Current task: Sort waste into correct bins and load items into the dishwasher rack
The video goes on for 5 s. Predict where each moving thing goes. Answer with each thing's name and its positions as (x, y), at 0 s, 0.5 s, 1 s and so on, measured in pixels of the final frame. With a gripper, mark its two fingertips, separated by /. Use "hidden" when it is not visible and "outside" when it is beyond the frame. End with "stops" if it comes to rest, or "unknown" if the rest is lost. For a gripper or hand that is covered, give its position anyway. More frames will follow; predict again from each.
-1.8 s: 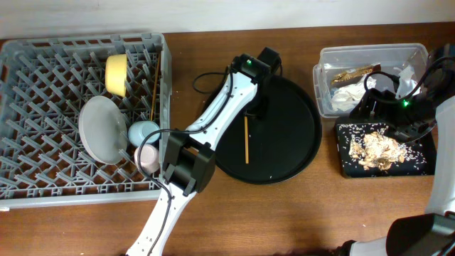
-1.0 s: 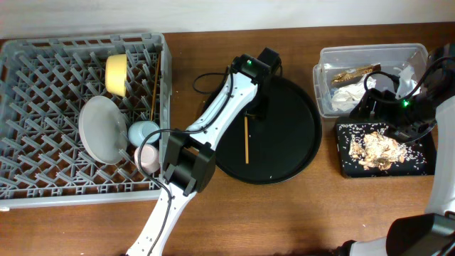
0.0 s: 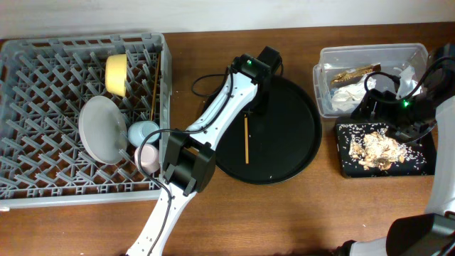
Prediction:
wooden chopstick: (246, 127) (246, 127) (246, 127) (245, 122) (240, 109) (217, 91) (171, 68) (136, 53) (148, 70) (155, 84) (157, 86)
robot's left gripper: (242, 110)/(257, 112) (243, 109)/(257, 111) (243, 116)/(254, 118) (247, 118)/(248, 118) (249, 88)/(249, 88) (231, 77)/(231, 77) (193, 34)/(193, 34) (126, 30)/(126, 30) (147, 53)/(147, 53) (141, 53)/(158, 52) (125, 44)/(161, 40)

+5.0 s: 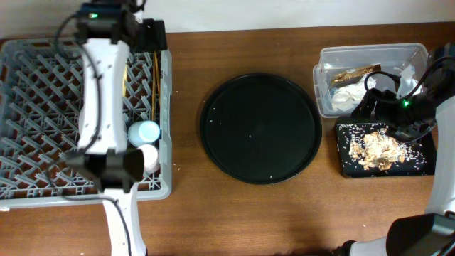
robot's left gripper: (125, 44)/(161, 40) (114, 35)/(155, 30) (114, 35)/(155, 30) (114, 35)/(155, 30) (114, 35)/(155, 30) (114, 35)/(155, 30) (114, 35)/(155, 30) (114, 35)/(155, 30) (112, 35)/(153, 30) (96, 59)/(141, 59) (109, 134)/(150, 134)
robot's right gripper: (352, 115)/(384, 132) (379, 105)/(422, 117) (389, 139)/(443, 148) (348, 135)/(393, 132) (323, 151)/(359, 148) (317, 155)/(351, 152) stops

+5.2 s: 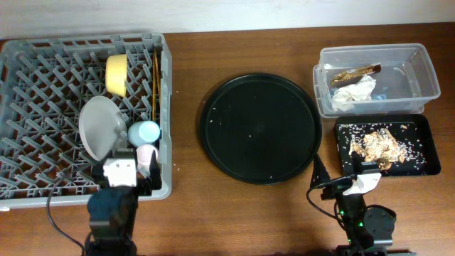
robot's left gripper: (112, 153)/(152, 153) (116, 164)/(155, 164) stops

